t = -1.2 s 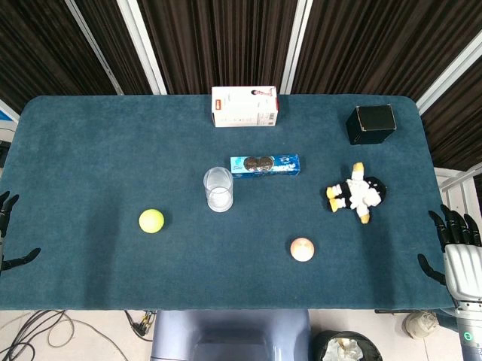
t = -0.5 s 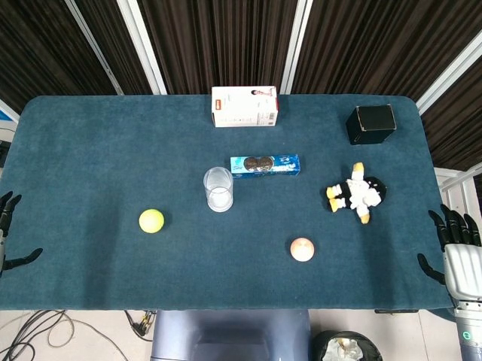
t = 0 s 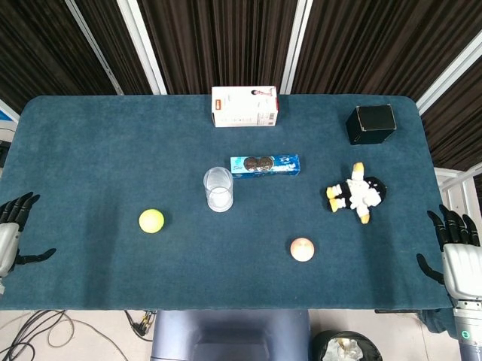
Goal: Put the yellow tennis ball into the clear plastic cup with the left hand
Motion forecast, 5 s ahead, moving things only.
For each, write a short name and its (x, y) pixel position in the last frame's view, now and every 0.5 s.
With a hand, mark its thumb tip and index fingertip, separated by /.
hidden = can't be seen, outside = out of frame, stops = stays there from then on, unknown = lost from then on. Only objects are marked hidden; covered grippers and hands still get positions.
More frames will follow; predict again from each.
yellow tennis ball: (151, 221) (151, 221) (151, 221) (151, 221) (151, 221) (151, 221) (153, 220) (153, 214) (165, 195) (201, 178) (218, 175)
left robot hand: (55, 250)/(39, 196) (98, 239)/(96, 187) (130, 238)/(133, 188) (141, 237)/(146, 190) (146, 237)/(151, 198) (151, 237)/(155, 206) (153, 235)/(157, 207) (153, 228)/(156, 201) (166, 210)/(170, 180) (201, 194)/(207, 163) (216, 190)/(223, 159)
right robot hand: (418, 254)/(428, 211) (421, 254)/(432, 211) (424, 254)/(437, 211) (427, 254)/(440, 211) (429, 254)/(441, 211) (428, 254)/(441, 211) (427, 255)/(440, 211) (426, 255)/(438, 211) (426, 255)/(438, 211) (430, 254)/(443, 210) (436, 252)/(451, 209)

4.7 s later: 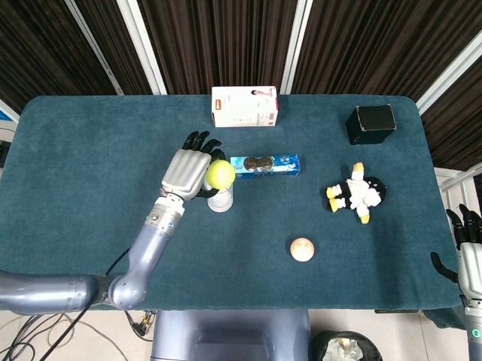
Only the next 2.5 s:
yellow tennis ball: (220, 174) (217, 175) (216, 187) (216, 198) stops
left robot hand: (218, 190)/(225, 159) (214, 190)/(221, 159) (214, 194)/(222, 153) (184, 206)/(191, 155) (110, 230)/(107, 179) (50, 249)/(39, 199)
right robot hand: (433, 253)/(447, 210) (437, 252)/(454, 209) (439, 252)/(457, 208) (437, 252)/(454, 209) (431, 253)/(443, 209) (426, 253)/(435, 210)

